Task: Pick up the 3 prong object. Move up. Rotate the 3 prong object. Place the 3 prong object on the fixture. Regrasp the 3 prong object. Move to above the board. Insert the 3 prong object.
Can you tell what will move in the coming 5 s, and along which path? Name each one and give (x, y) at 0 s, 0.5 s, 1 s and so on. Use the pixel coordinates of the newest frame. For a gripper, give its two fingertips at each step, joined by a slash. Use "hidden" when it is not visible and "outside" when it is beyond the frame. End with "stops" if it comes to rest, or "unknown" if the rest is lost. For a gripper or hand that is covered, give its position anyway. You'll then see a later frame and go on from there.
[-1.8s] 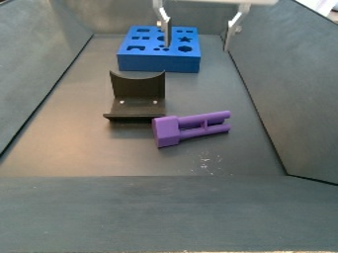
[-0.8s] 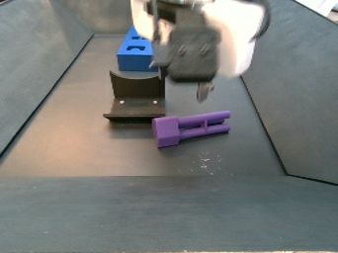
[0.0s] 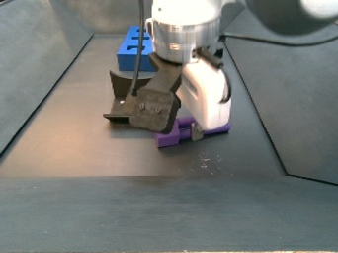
purple three-prong object: (189, 129) (189, 129) (189, 129) (190, 129) (189, 127) (190, 125) (191, 110) (202, 93) (218, 74) stops
gripper: (177, 110)/(195, 135) (179, 117)/(197, 143) (181, 119)/(198, 145) (186, 126)/(194, 138) (184, 123)/(192, 135) (185, 120)/(194, 131) (184, 106)/(194, 117) (201, 88)/(212, 97) (212, 76)/(222, 85) (215, 76)/(218, 86) (218, 76)/(214, 86)

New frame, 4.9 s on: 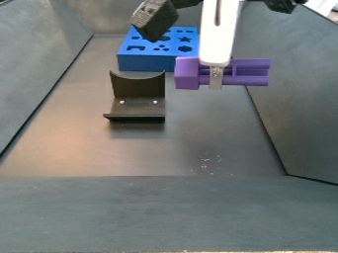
purple three-prong object: (220, 73) (220, 74) (221, 74) (220, 73) (219, 80) (217, 93) (215, 106) (213, 116) stops
gripper: (217, 76)/(215, 86) (220, 77)/(212, 85) (223, 78)/(209, 84) (225, 79)/(207, 82) (227, 81)/(207, 82) (224, 96)/(205, 97) (221, 110)/(203, 111) (219, 118)/(202, 119) (229, 115)/(190, 117) (233, 100)/(192, 102) (235, 86)/(194, 91)

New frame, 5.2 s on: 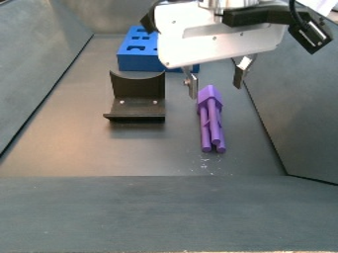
gripper: (234, 87)/(196, 96) (229, 86)/(200, 102) (222, 84)/(207, 105) (216, 83)/(214, 106) (209, 83)/(222, 106) (203, 84)/(229, 104) (198, 87)/(234, 101) (195, 90)/(237, 97) (193, 94)/(236, 93) (194, 100)/(235, 99) (193, 112)/(232, 111)

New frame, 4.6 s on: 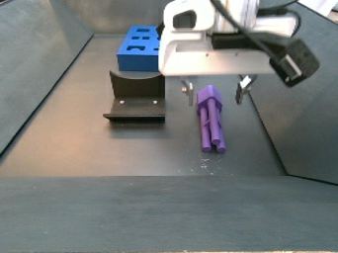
purple three-prong object: (211, 118) (211, 118) (211, 118) (211, 118) (211, 118) (211, 118) (211, 118) (211, 118) (212, 118) (212, 118) (214, 107)
gripper: (194, 103)/(235, 101) (192, 114)/(232, 113) (191, 121)/(229, 120) (191, 121)/(229, 120) (191, 121)/(229, 120) (191, 121)/(229, 120) (191, 121)/(229, 120) (191, 121)/(229, 120) (191, 121)/(229, 120) (191, 121)/(229, 120) (202, 113)/(220, 113)

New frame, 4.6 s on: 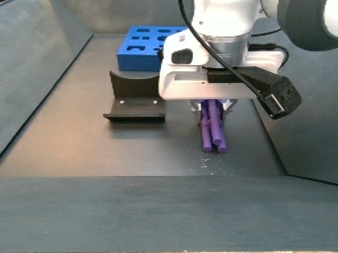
purple three-prong object: (212, 118) (214, 105) (216, 92) (220, 75) (225, 55) (215, 41) (197, 32) (178, 23) (163, 21) (145, 22) (136, 34)
gripper: (198, 121)/(222, 120) (203, 110)/(221, 110) (204, 99)/(223, 99) (206, 84)/(226, 83) (209, 65)/(231, 65) (212, 43)/(235, 42) (186, 34)/(207, 35) (165, 31)/(186, 32) (153, 30)/(174, 31) (134, 26)/(155, 28) (124, 24)/(145, 24)

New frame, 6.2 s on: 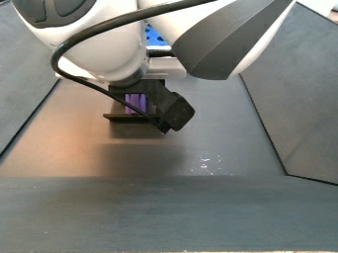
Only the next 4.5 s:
gripper: (128, 79)/(144, 79) (128, 80)/(144, 79) (114, 68)/(152, 68) (108, 37)/(151, 37) outside outside outside outside outside outside

